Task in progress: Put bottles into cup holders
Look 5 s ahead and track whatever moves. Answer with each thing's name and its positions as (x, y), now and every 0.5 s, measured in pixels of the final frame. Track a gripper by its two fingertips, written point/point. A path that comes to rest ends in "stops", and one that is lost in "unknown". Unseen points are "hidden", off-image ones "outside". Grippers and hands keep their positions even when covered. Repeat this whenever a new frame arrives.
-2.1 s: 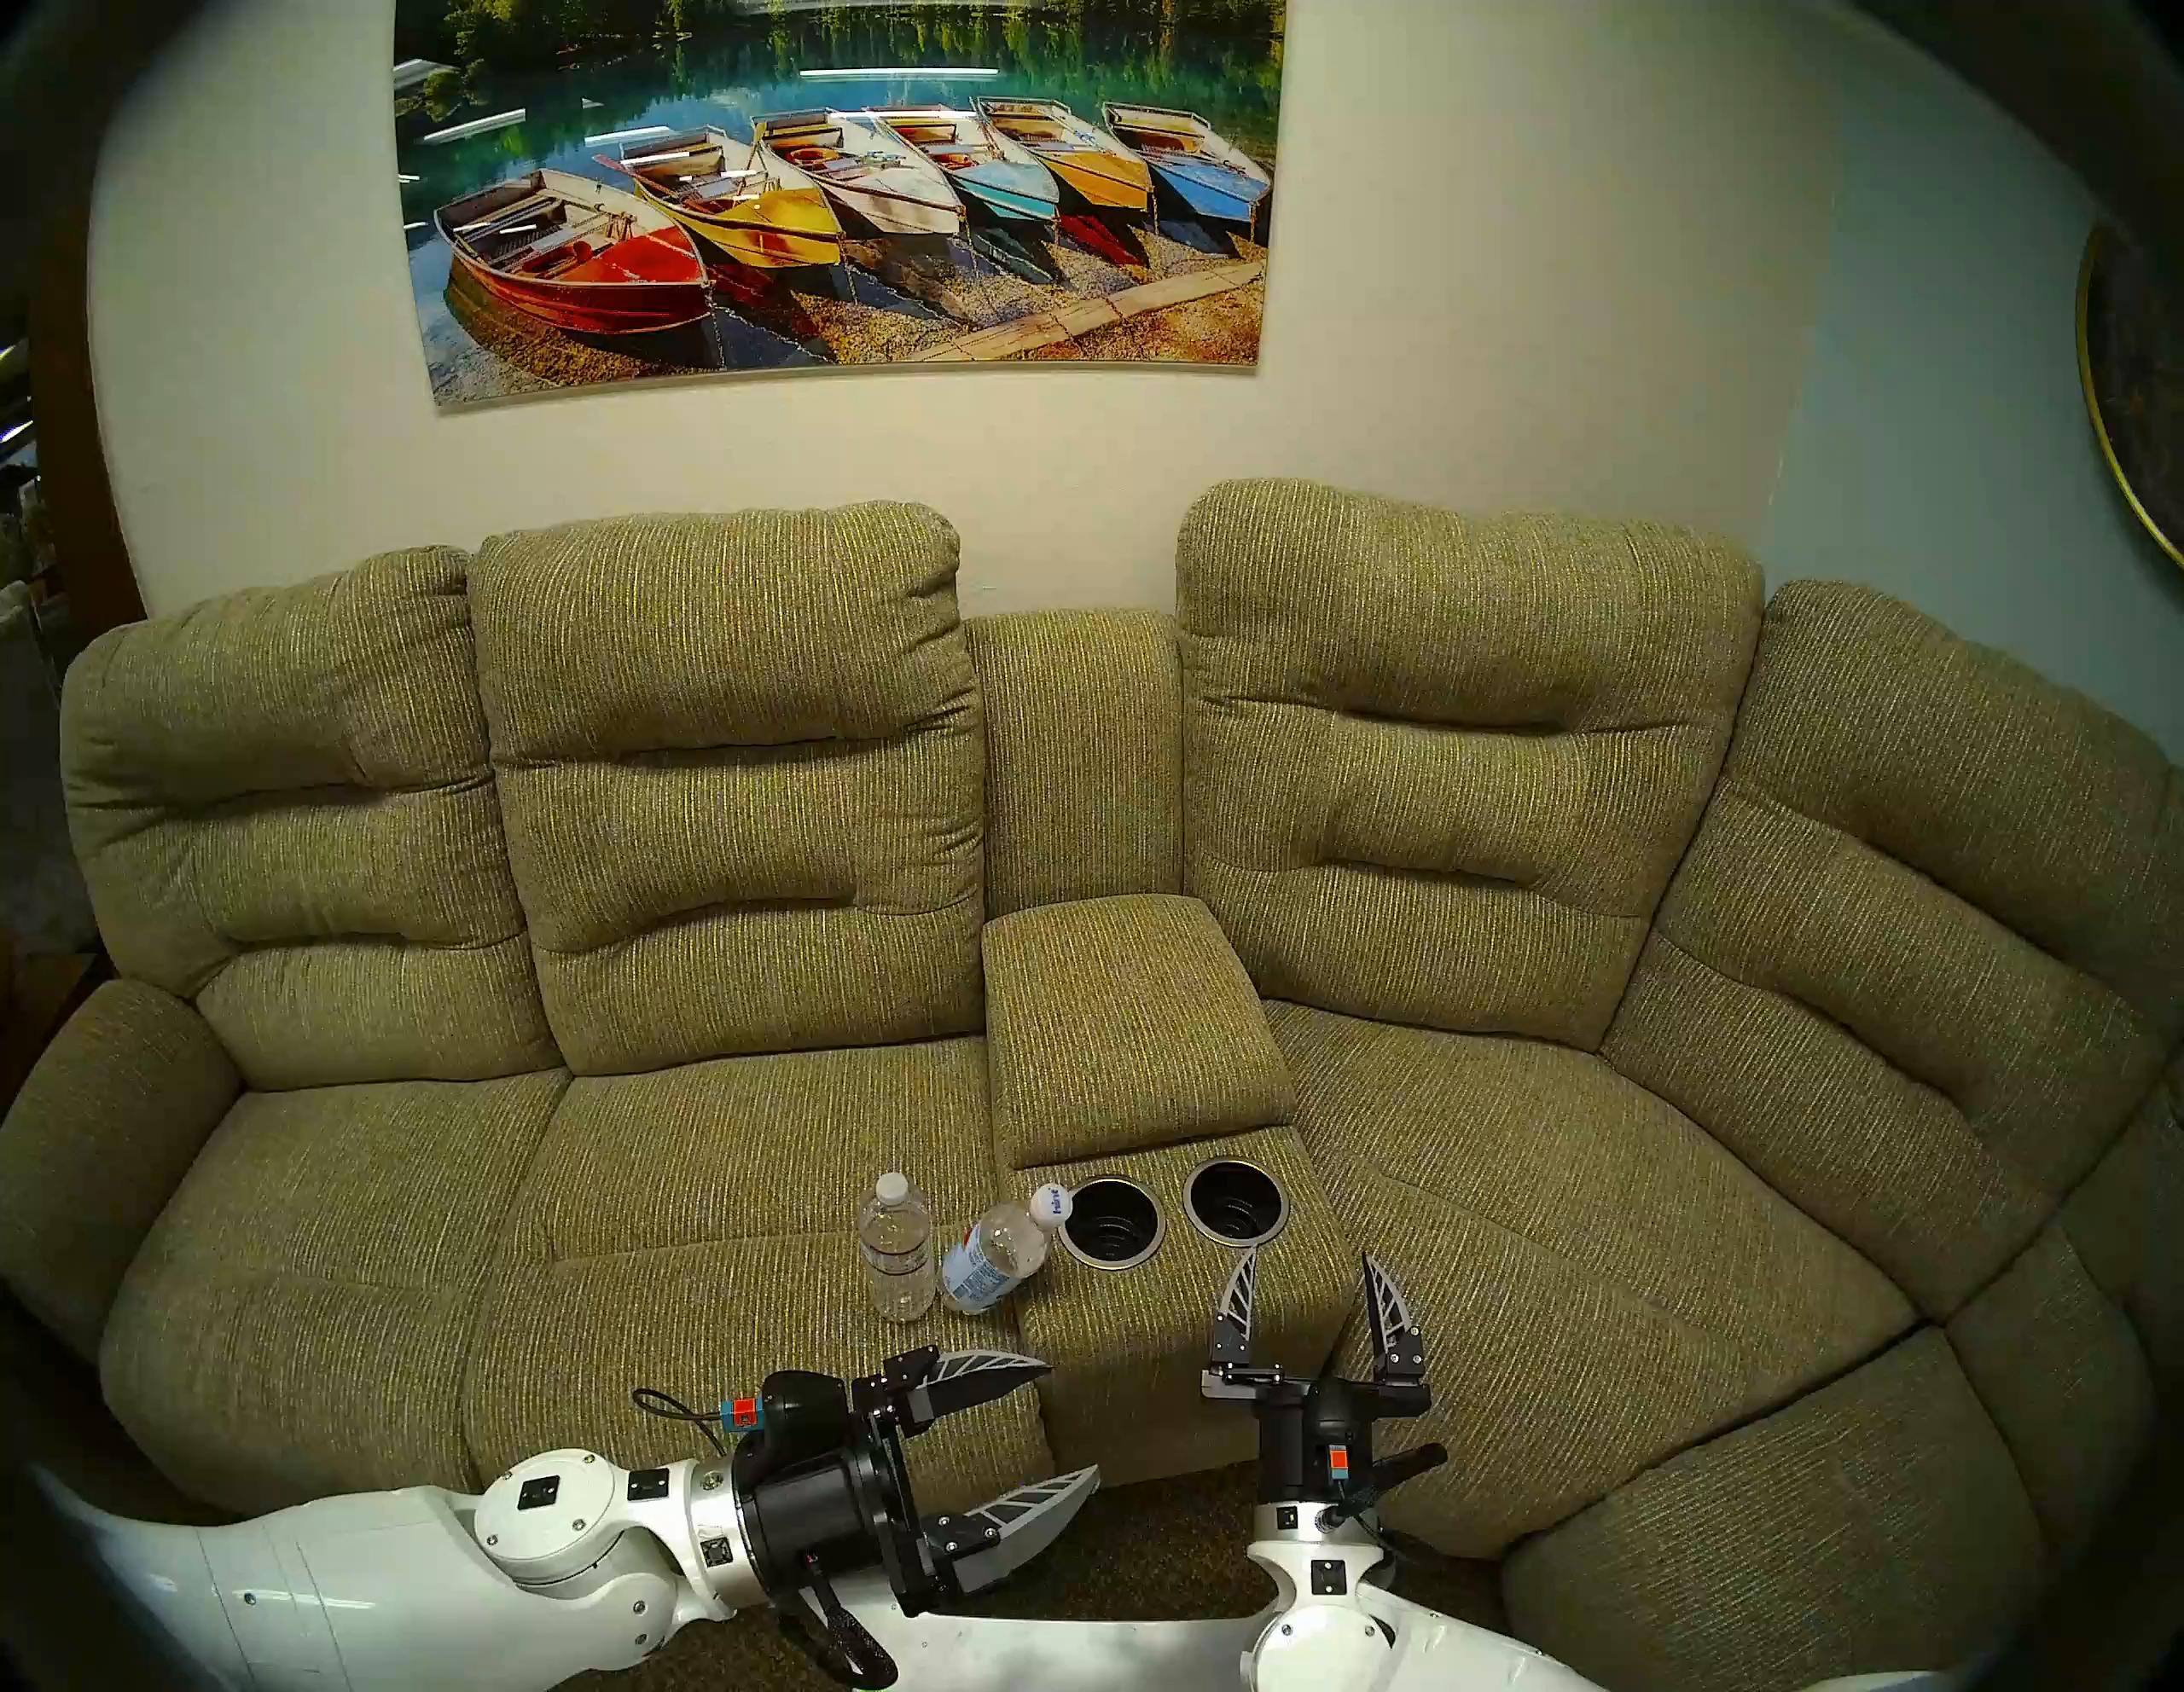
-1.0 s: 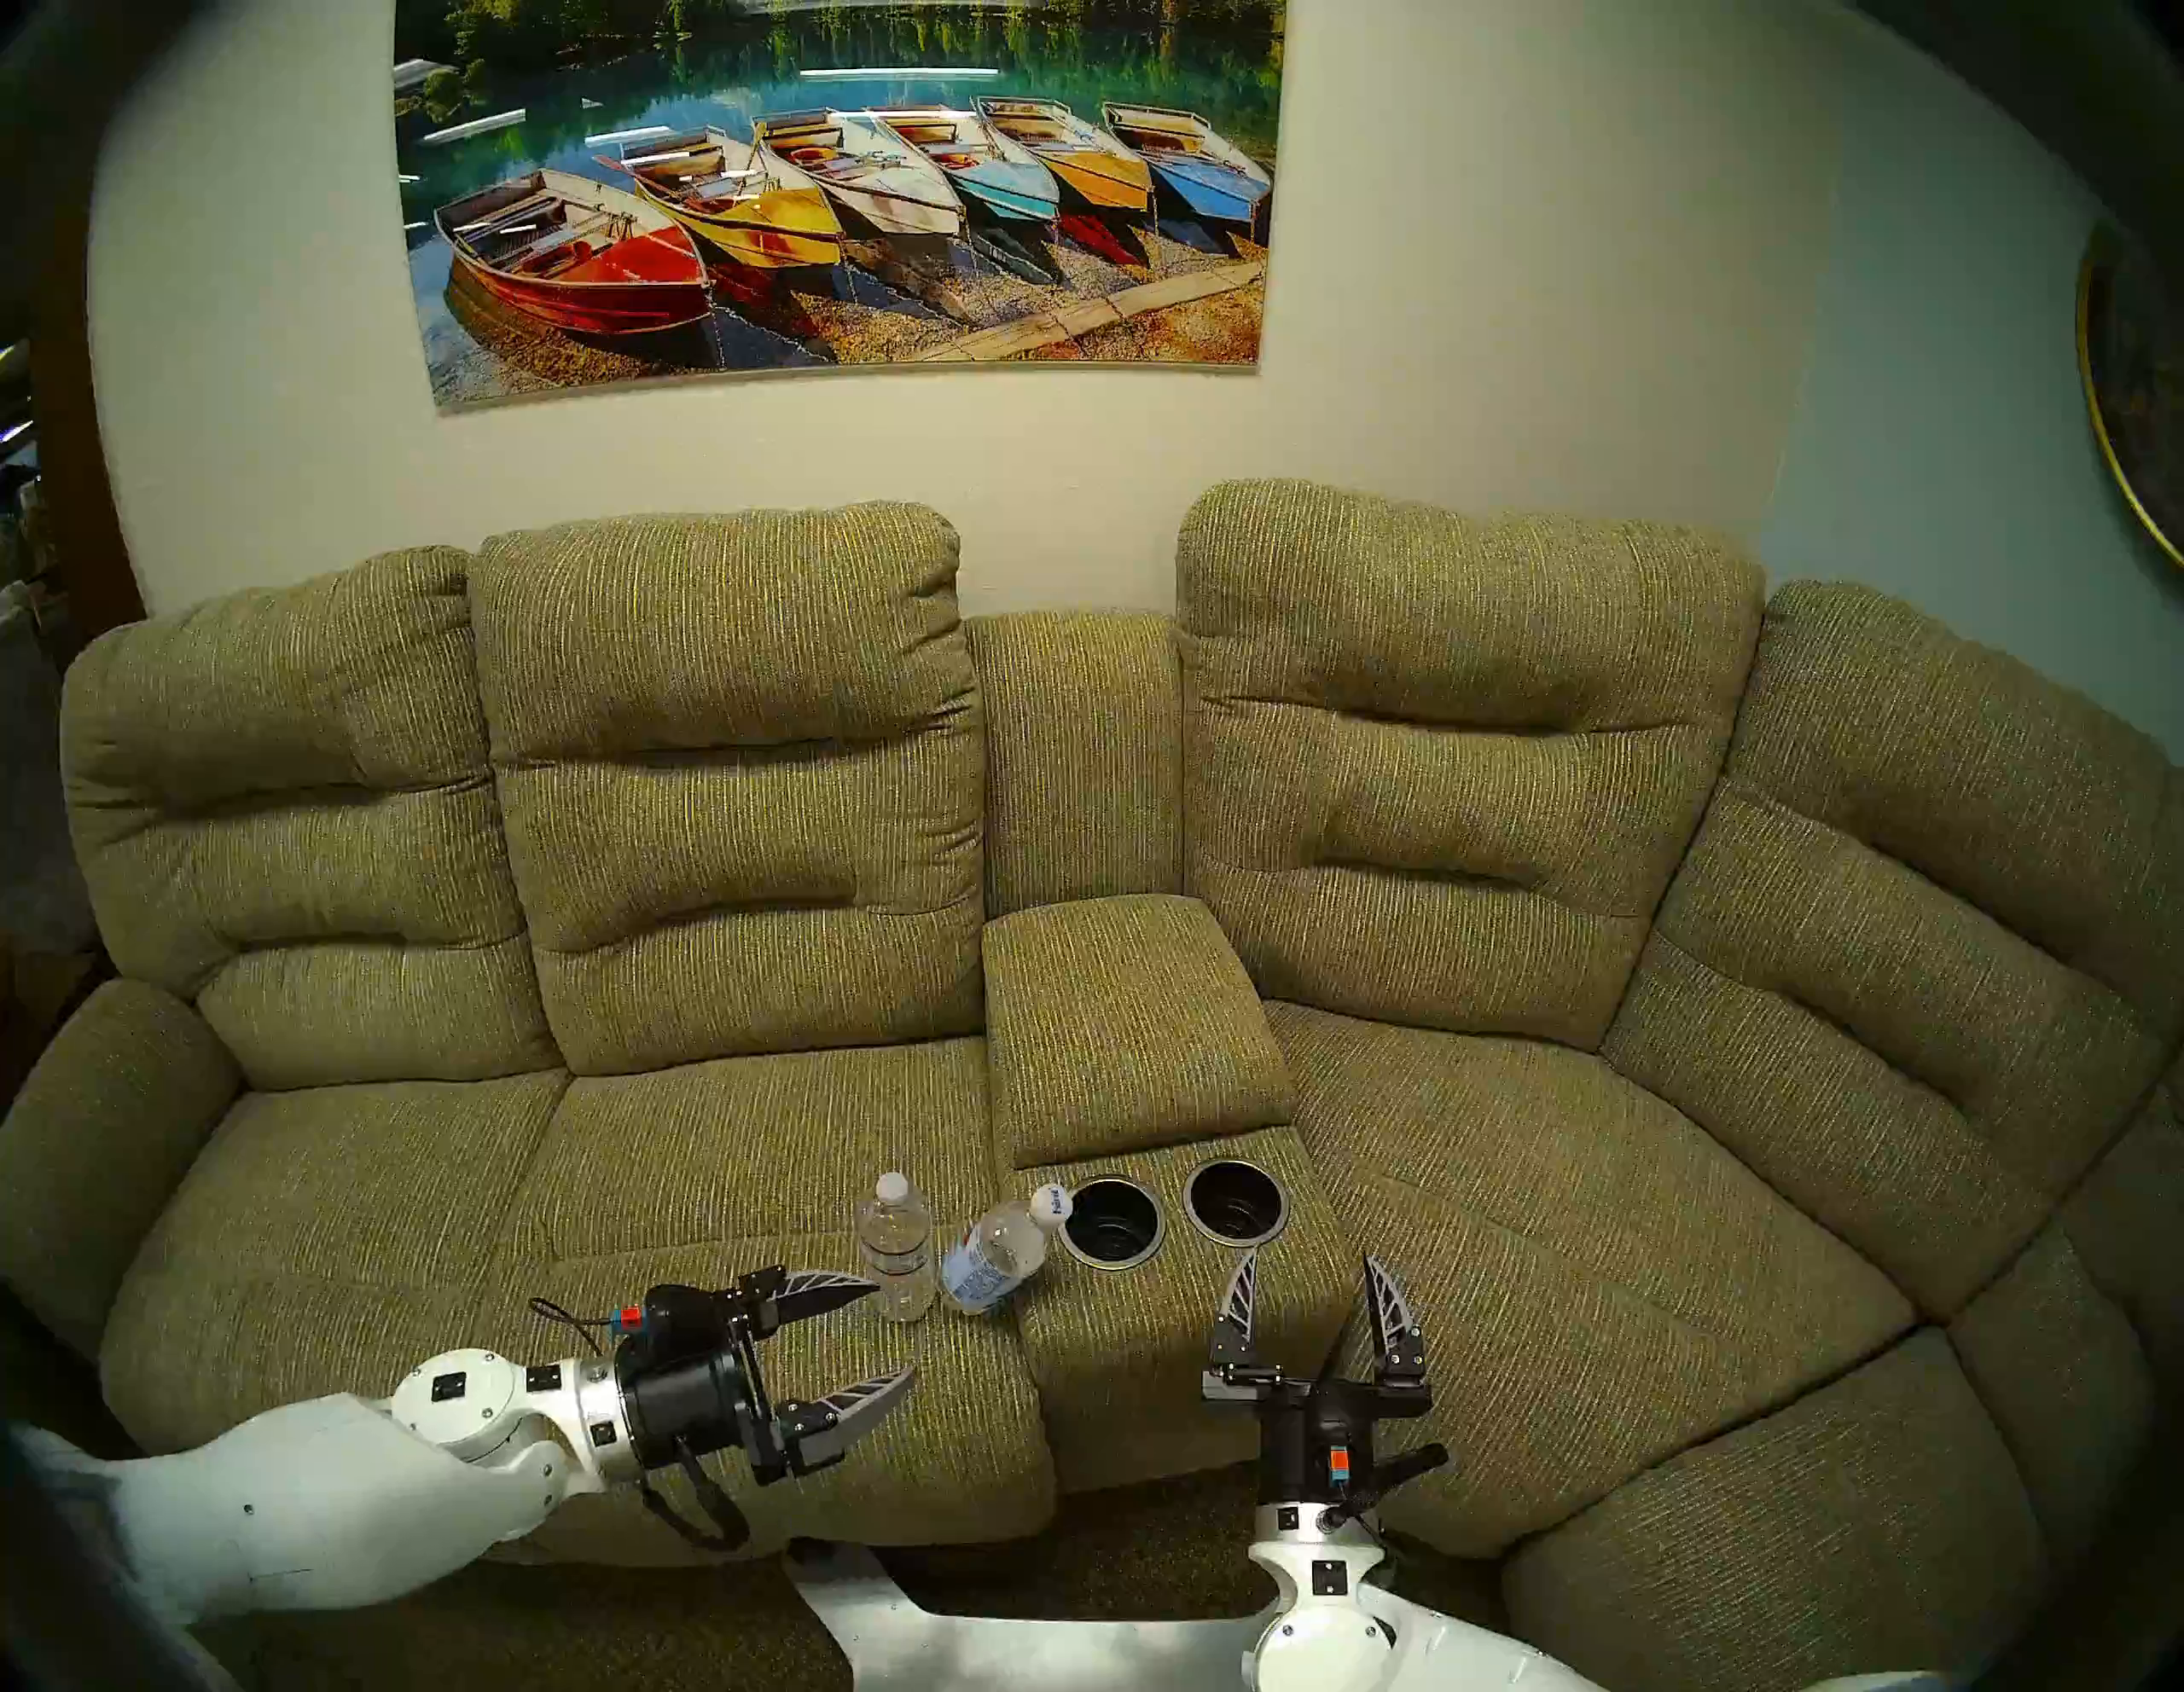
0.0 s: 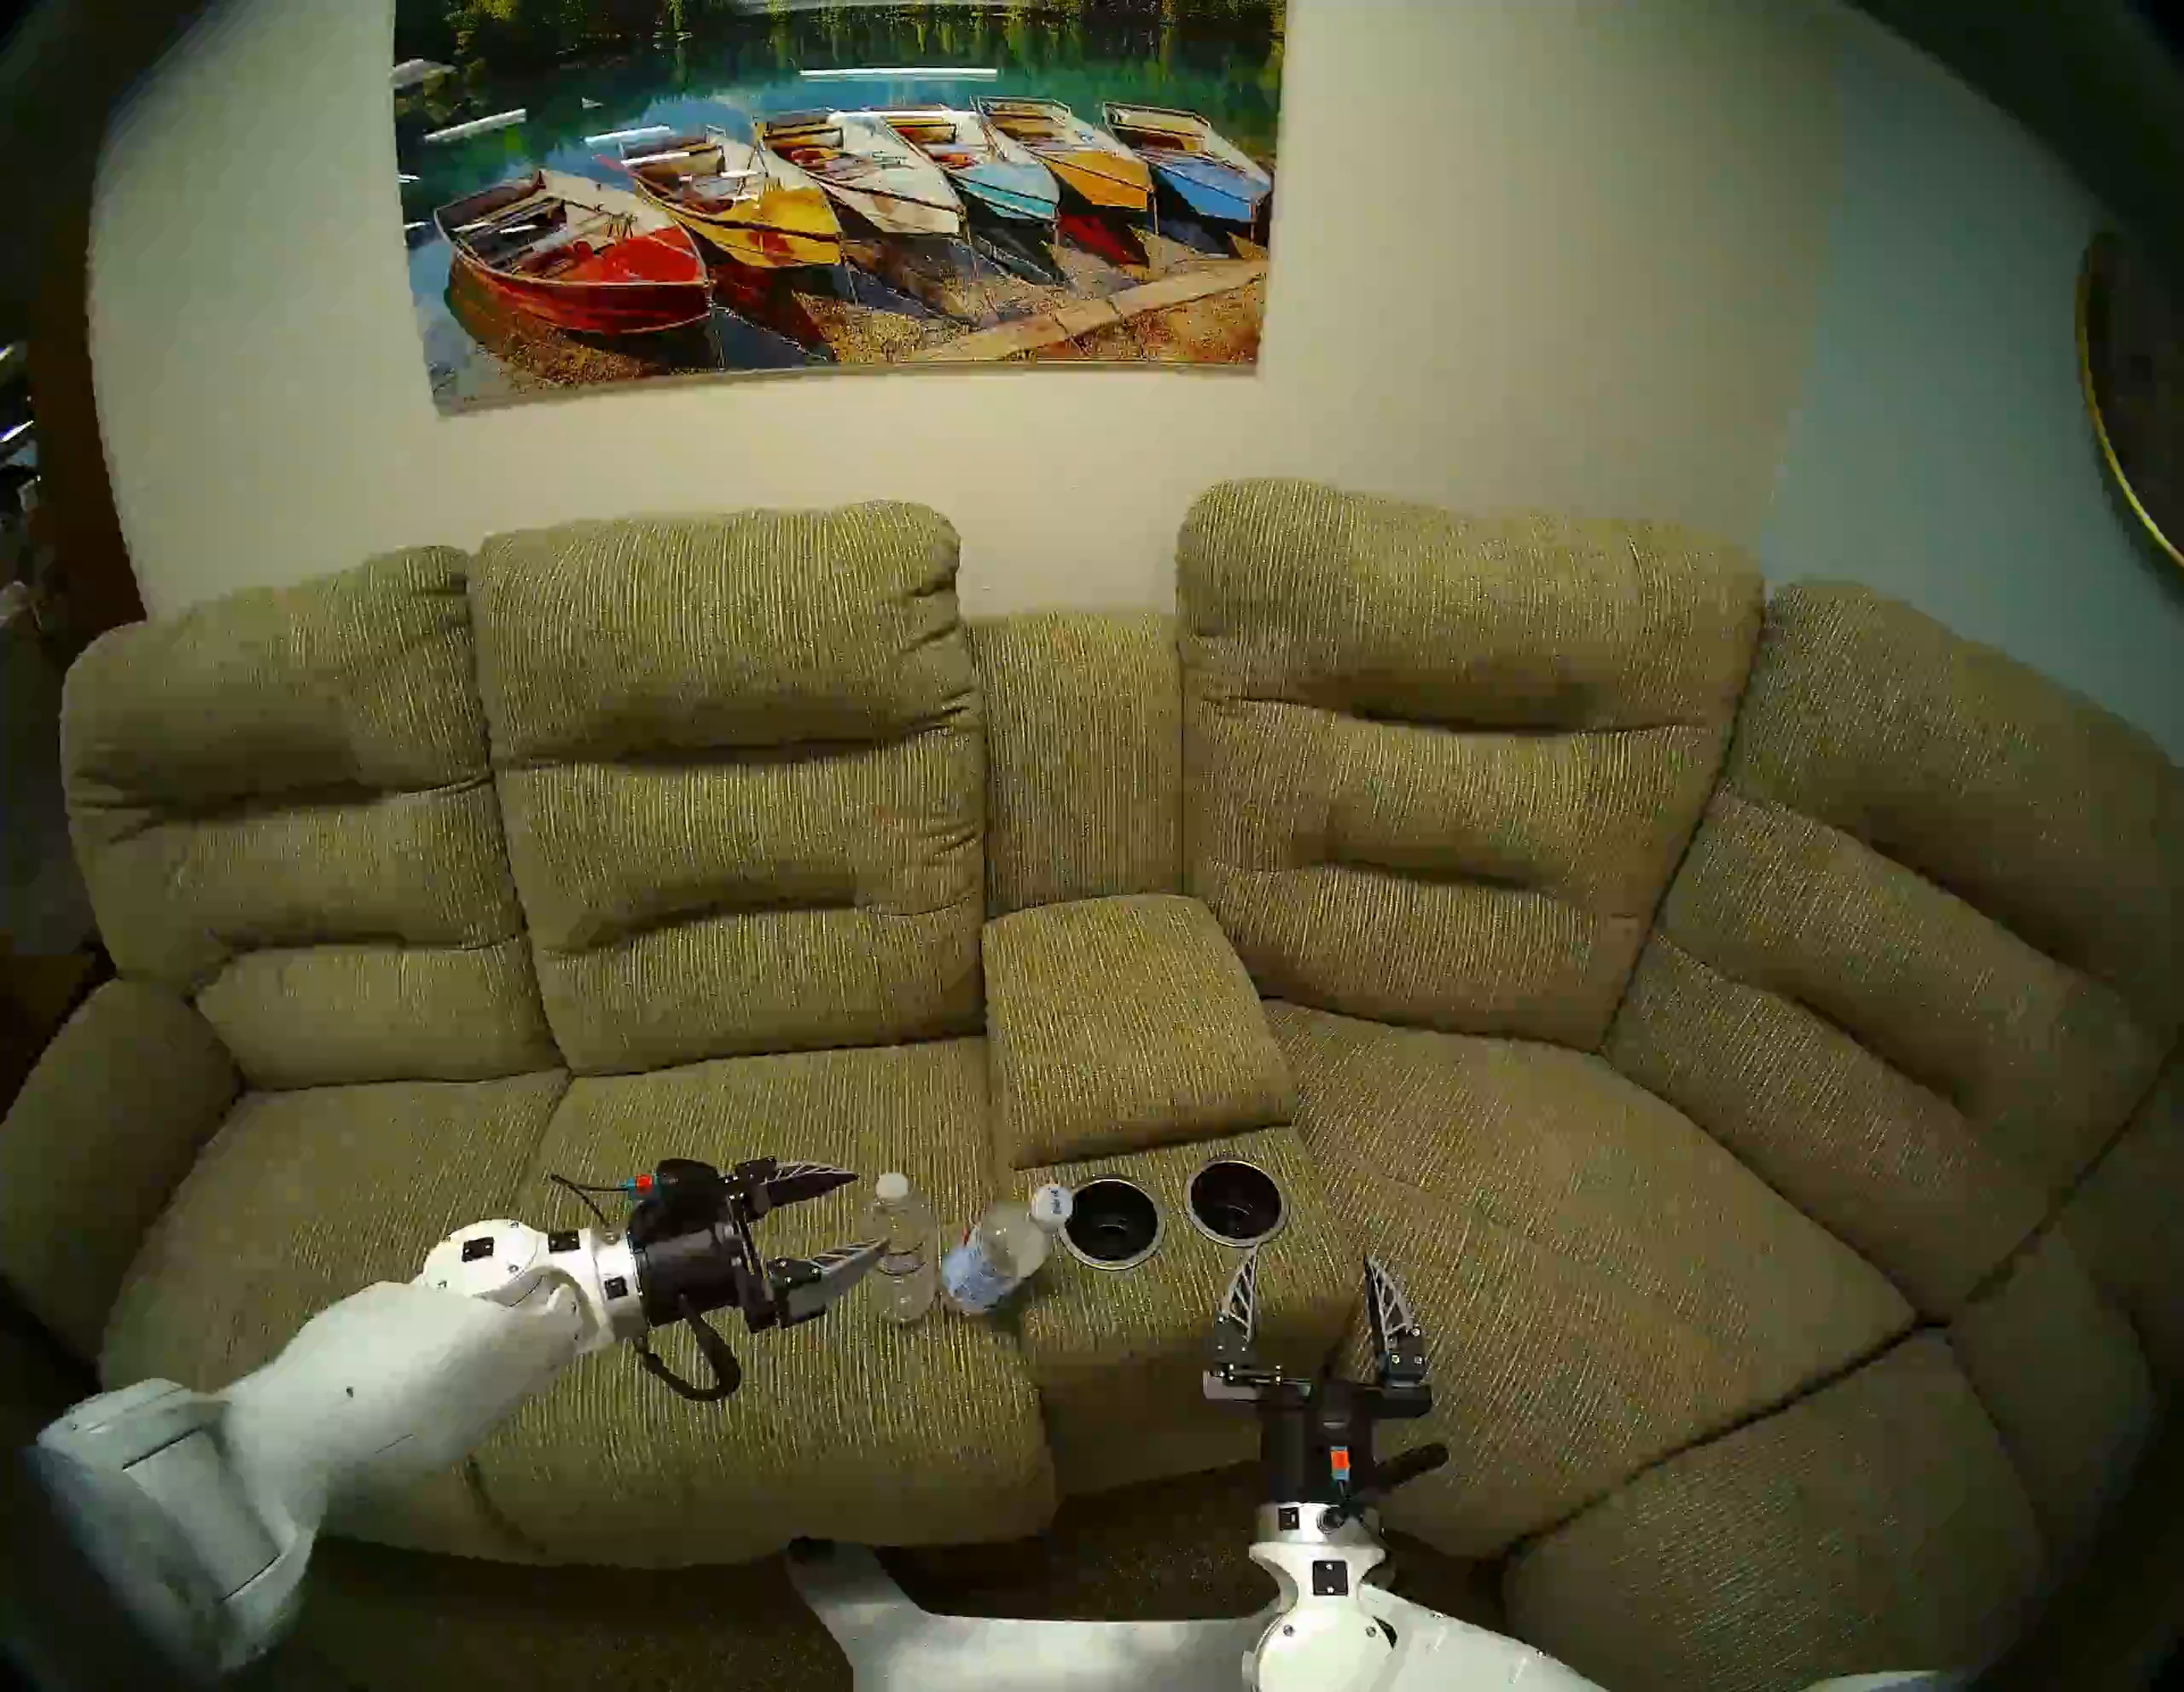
clear plastic bottle: (897, 1249) (897, 1249) (897, 1249) (898, 1252) (900, 1266) (904, 1281) (925, 1315) (986, 1284) (1036, 1224) (1062, 1172) (1088, 1119)
robot's left gripper: (857, 1177)/(890, 1237) (881, 1139)/(919, 1179) (900, 1159)/(941, 1190) (901, 1183)/(949, 1208) (907, 1230)/(958, 1261) (919, 1233)/(951, 1261) (955, 1286)/(966, 1321) (1021, 1261)/(1016, 1303) (1101, 1173)/(1091, 1217) (1108, 1081)/(1114, 1112) (1121, 1072)/(1141, 1099)

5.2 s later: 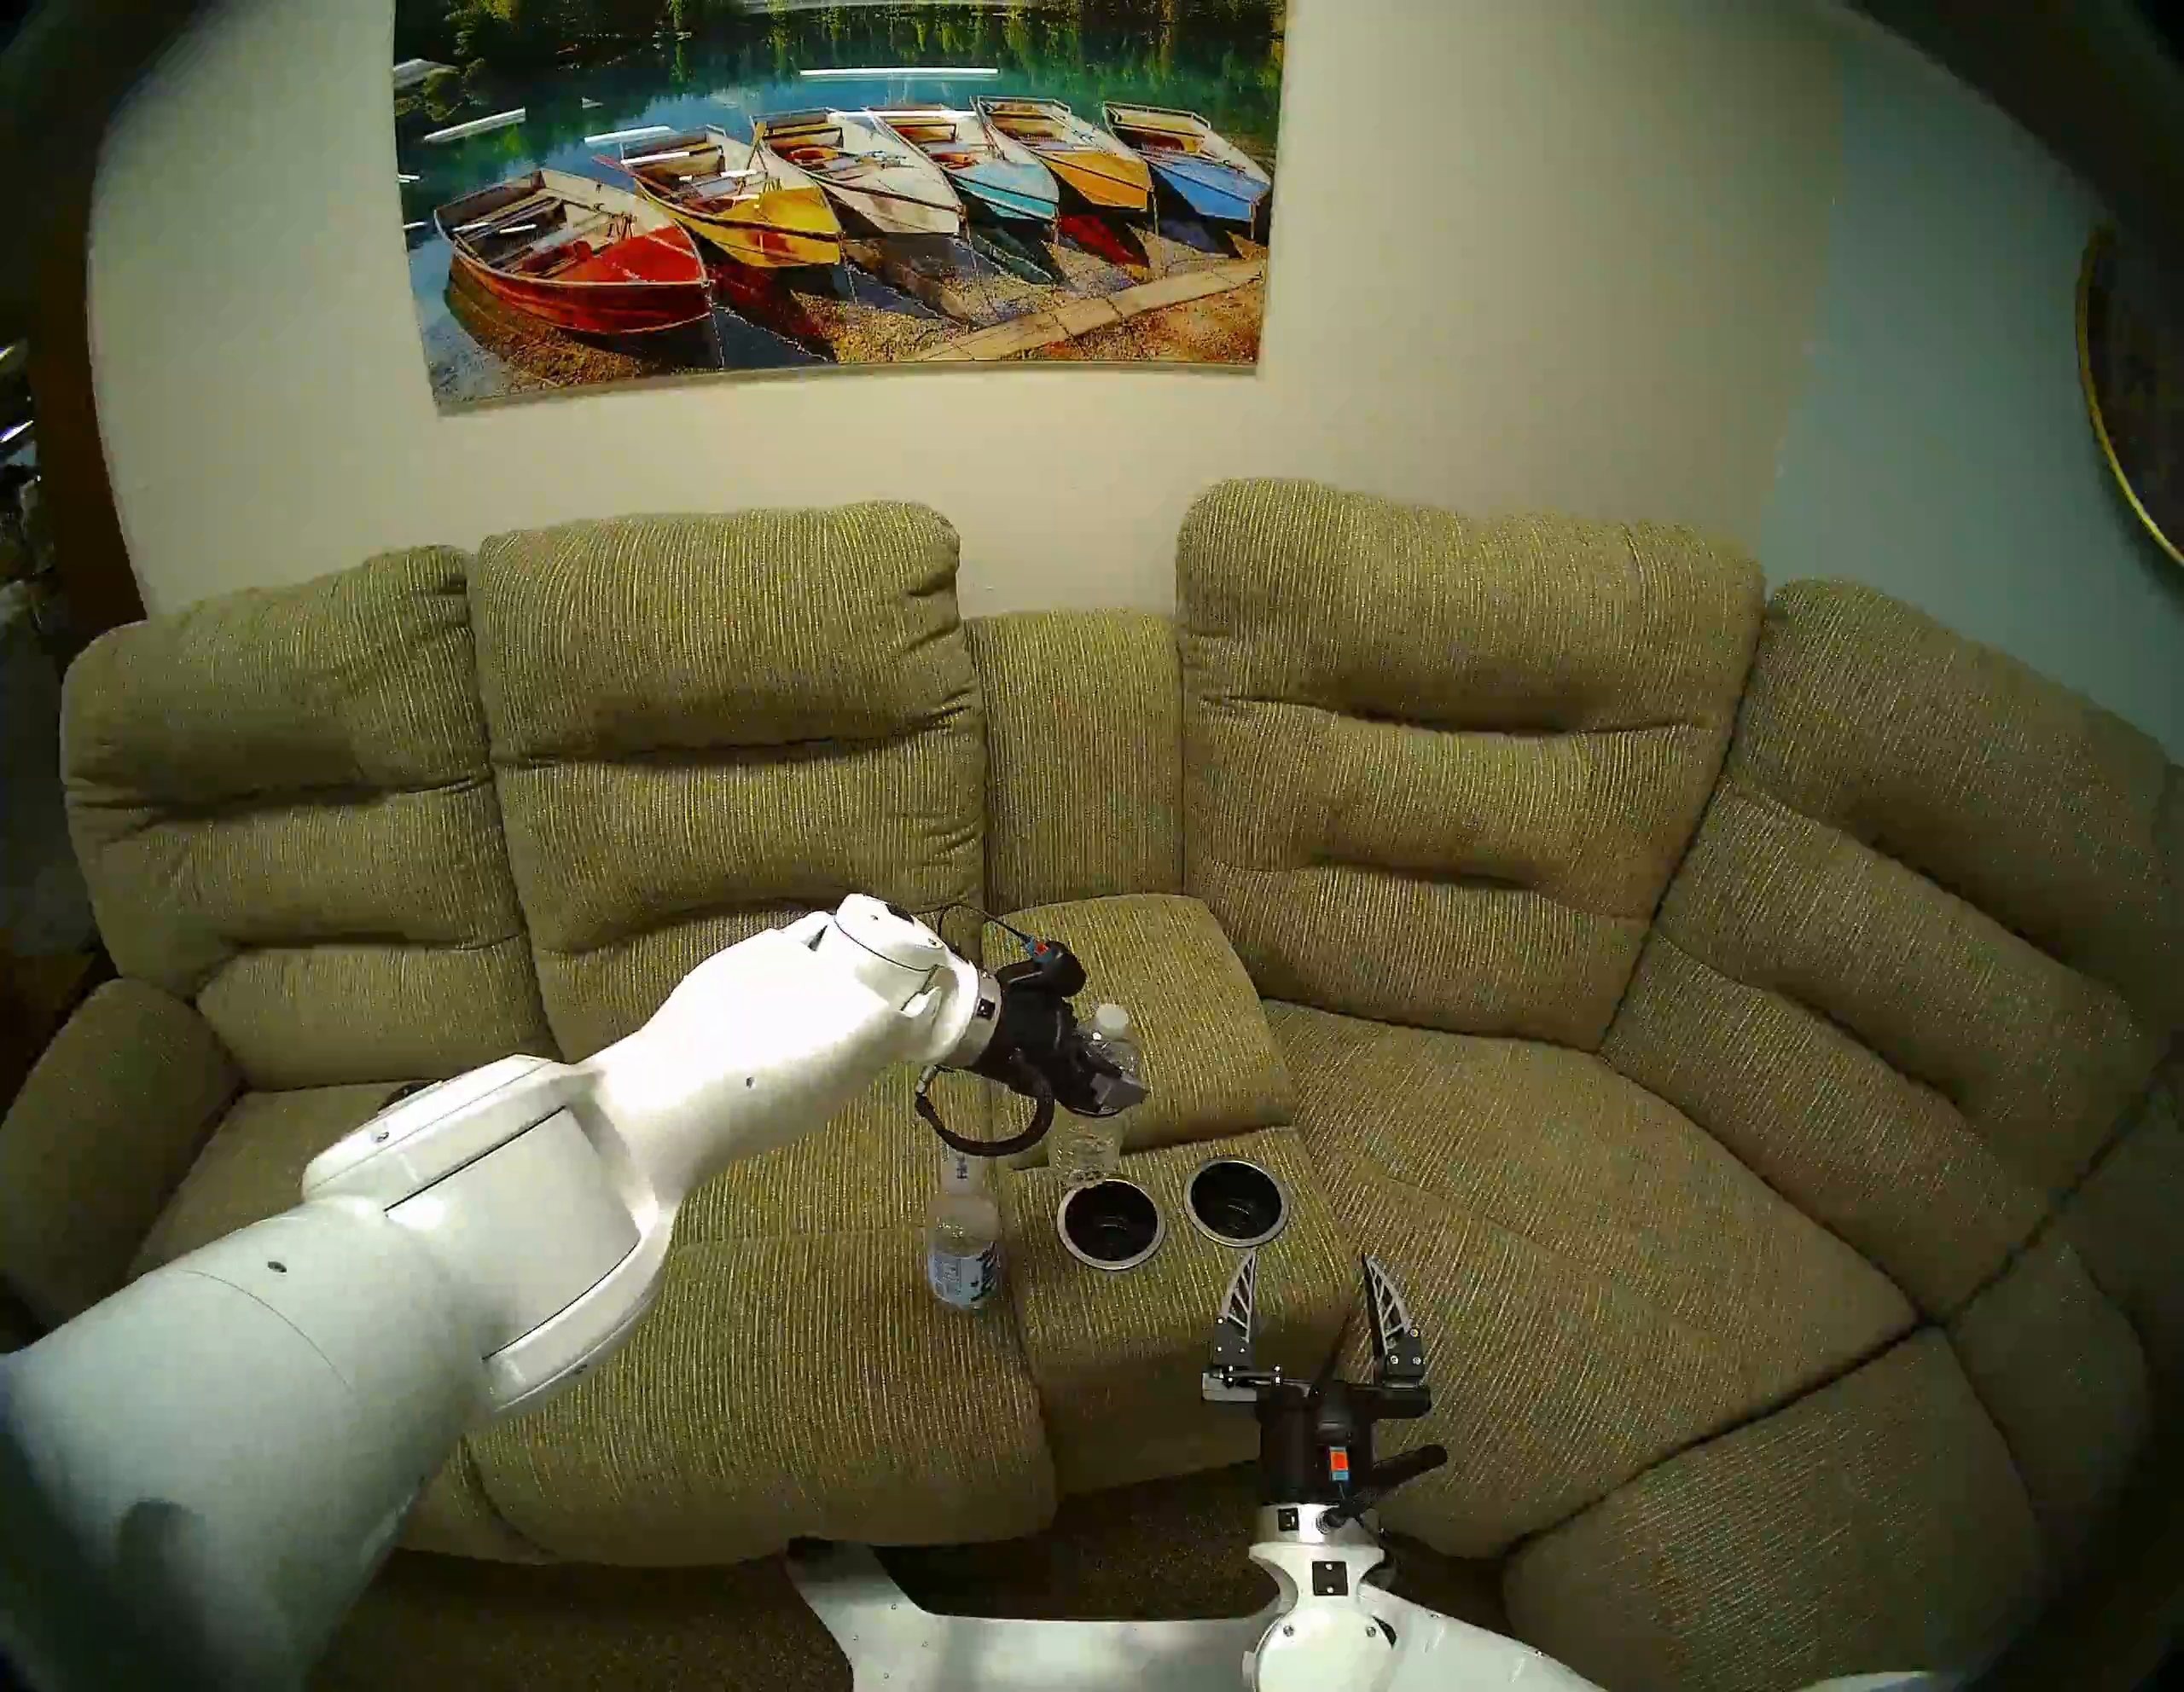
clear plastic bottle: (1099, 1098) (1136, 1099) (1173, 1112) (1197, 1125) (1194, 1132) (1191, 1139) (1222, 1139) stops
robot's left gripper: (1128, 1071)/(1151, 1096) (1164, 1068)/(1192, 1091) (1201, 1075)/(1228, 1099) (1244, 1101)/(1265, 1129) (1240, 1099)/(1256, 1132) (1227, 1107)/(1241, 1141) (1263, 1109)/(1278, 1143) (1267, 1120)/(1282, 1151) (1267, 1120)/(1283, 1149) (1283, 1077)/(1297, 1136) (1200, 1061)/(1211, 1120)
robot's right gripper: (1359, 1256)/(1253, 1250) (1359, 1256)/(1253, 1250) (1359, 1256)/(1253, 1250) (1347, 1189)/(1248, 1190) (1302, 1151)/(1210, 1144) (1262, 1172)/(1168, 1167) (1251, 1168)/(1156, 1168) (1255, 1143)/(1162, 1146) (1238, 1137)/(1182, 1137) (1225, 1141)/(1191, 1141) (1229, 1118)/(1193, 1117)

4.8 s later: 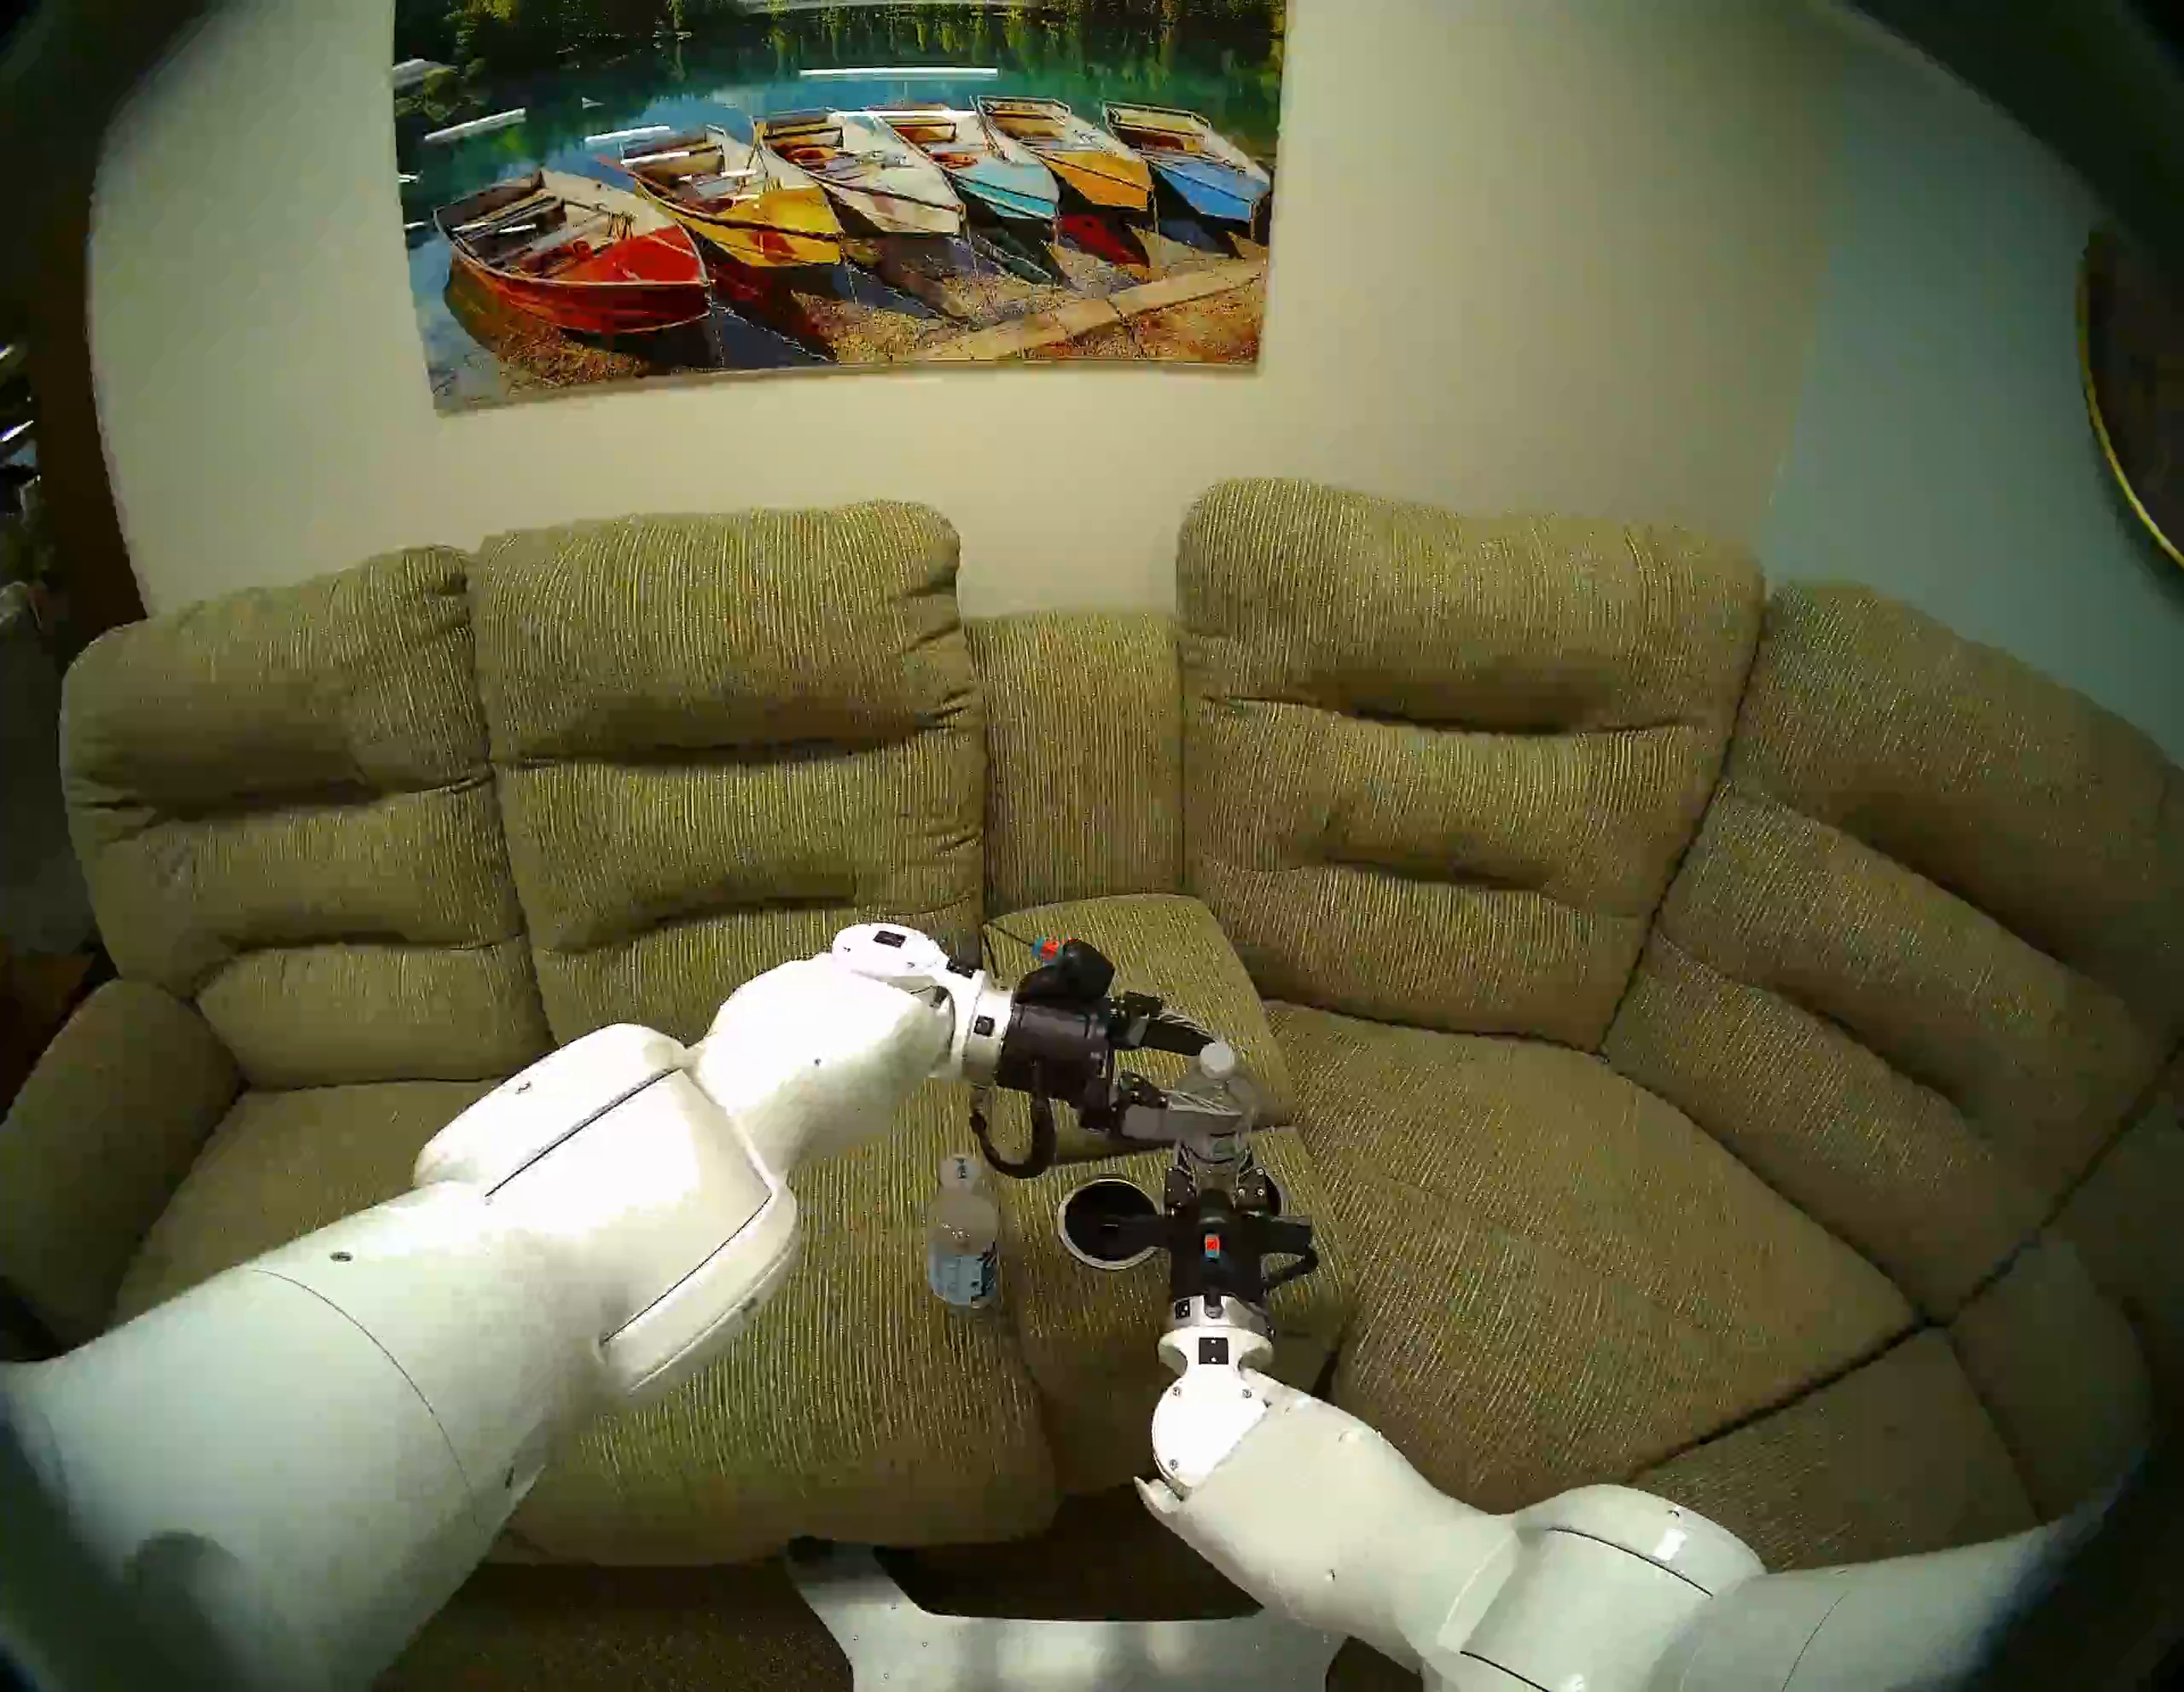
robot's left gripper: (1231, 1058)/(1241, 1117) (1164, 1068)/(1175, 1128) (1133, 1033)/(1143, 1098) (1114, 1029)/(1122, 1098) (1093, 1006)/(1102, 1077) (1083, 1009)/(1093, 1082) (1070, 1036)/(1080, 1110) (1057, 1053)/(1065, 1129) (1047, 1060)/(1055, 1139) (1042, 1051)/(1049, 1131) (1063, 1065)/(1070, 1150)
robot's right gripper: (1228, 1123)/(1195, 1123) (1229, 1125)/(1193, 1124) (1261, 1146)/(1227, 1142) (1266, 1154)/(1232, 1147) (1260, 1139)/(1225, 1131) (1261, 1138)/(1224, 1130) (1257, 1140)/(1217, 1132) (1254, 1137)/(1209, 1127) (1247, 1124)/(1208, 1116) (1237, 1104)/(1213, 1098) (1234, 1098)/(1210, 1094)

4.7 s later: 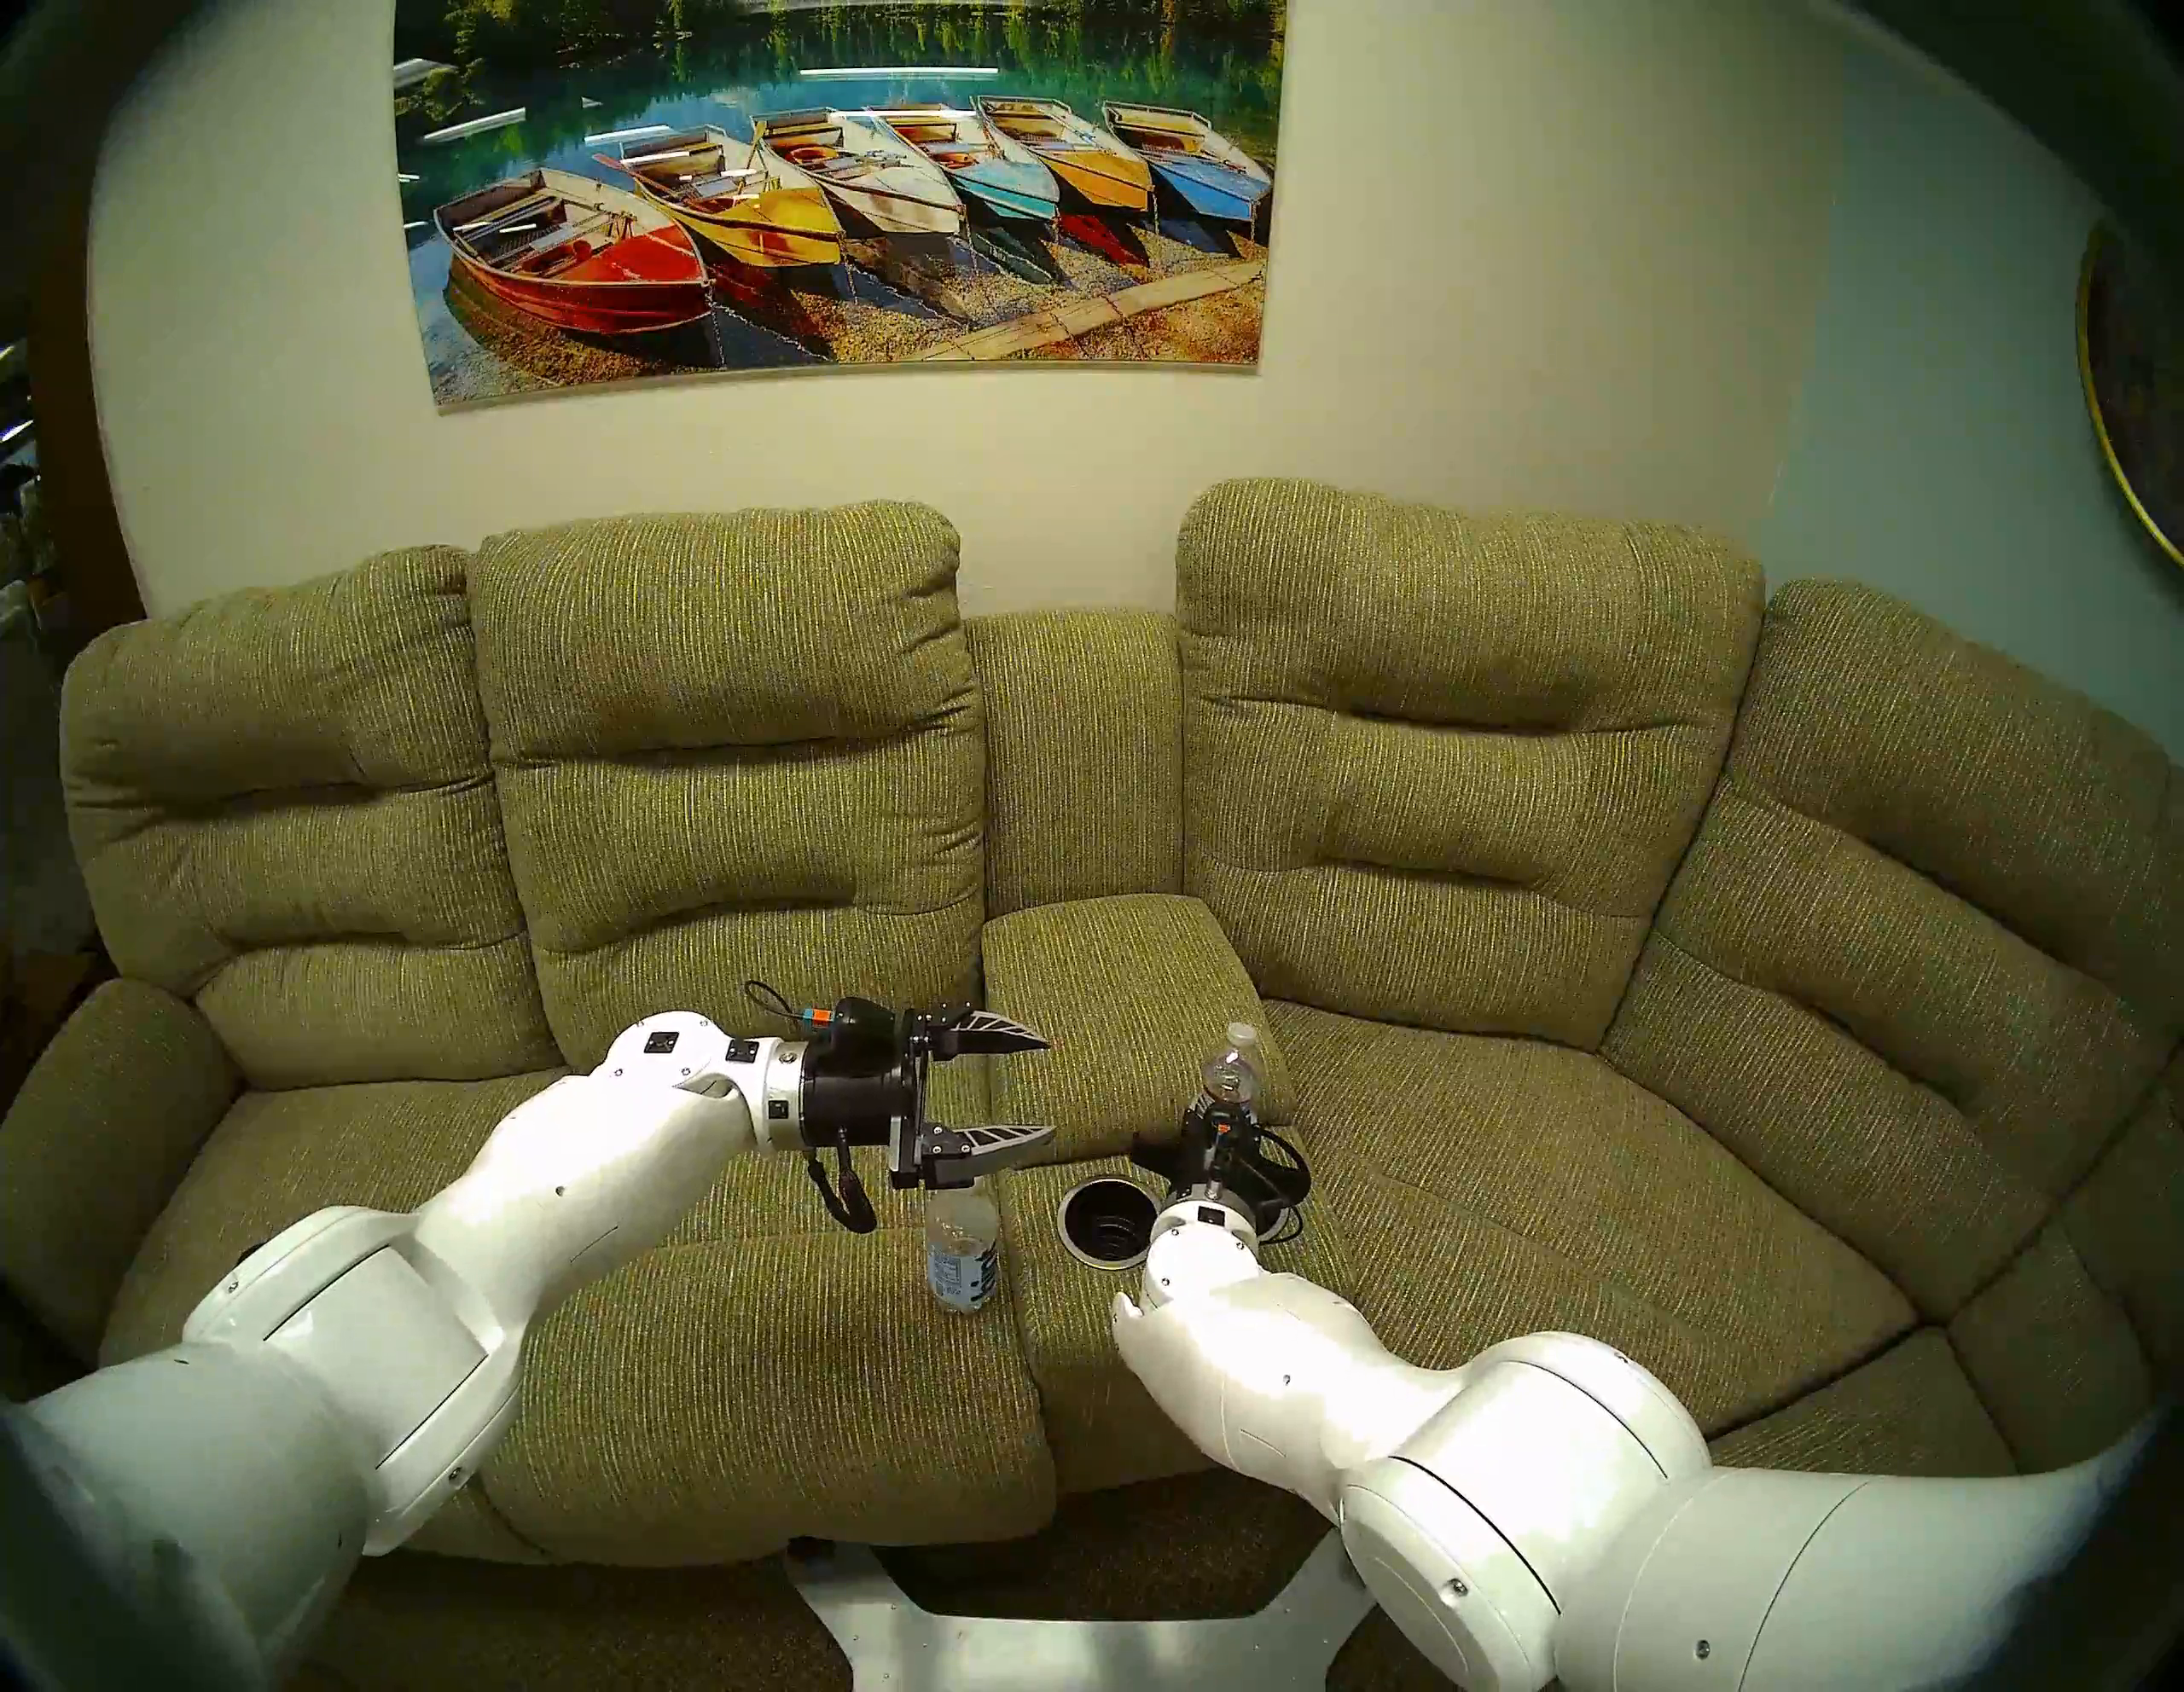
clear plastic bottle: (1232, 1109) (1235, 1105) (1263, 1102) (1266, 1105) (1260, 1114) (1255, 1122) (1248, 1148) (1242, 1177) stops
robot's left gripper: (1048, 1047)/(1055, 1130) (1075, 1076)/(1081, 1164) (1083, 1087)/(1087, 1179) (1084, 1072)/(1086, 1168) (1083, 1073)/(1083, 1173) (1081, 1088)/(1076, 1190) (1079, 1098)/(1070, 1202) (1069, 1093)/(1062, 1198) (1061, 1111)/(1050, 1223) (1036, 1158)/(1023, 1272) (996, 1203)/(986, 1313)
robot's right gripper: (1234, 1100)/(1210, 1095) (1241, 1093)/(1217, 1089) (1272, 1089)/(1249, 1085) (1280, 1093)/(1250, 1089) (1280, 1103)/(1243, 1098) (1272, 1113)/(1235, 1108) (1270, 1120)/(1224, 1112) (1281, 1121)/(1201, 1107) (1275, 1081)/(1194, 1063) (1329, 1103)/(1245, 1089) (1360, 1151)/(1274, 1145)

